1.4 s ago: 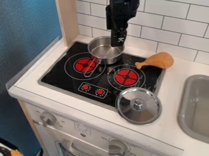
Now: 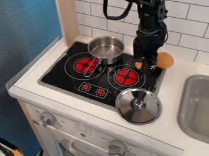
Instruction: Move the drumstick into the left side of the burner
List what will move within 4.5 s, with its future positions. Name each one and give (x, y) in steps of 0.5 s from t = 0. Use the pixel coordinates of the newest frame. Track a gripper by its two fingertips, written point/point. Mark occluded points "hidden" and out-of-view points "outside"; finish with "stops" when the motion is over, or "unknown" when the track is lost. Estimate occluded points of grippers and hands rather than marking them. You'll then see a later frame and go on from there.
toy chicken drumstick: (157, 61) (163, 64) (169, 67) (167, 66) (157, 56) (126, 50) (82, 45) (65, 49) (66, 57) (57, 59)
black robot gripper: (149, 76)/(141, 63) (151, 79)/(143, 67) (151, 78)/(146, 69) (149, 73)/(146, 69) (139, 62)/(136, 58) (109, 57)/(106, 53) (66, 55)/(63, 53) (52, 63)/(48, 62) (55, 75)/(50, 73) (58, 77)/(46, 73)

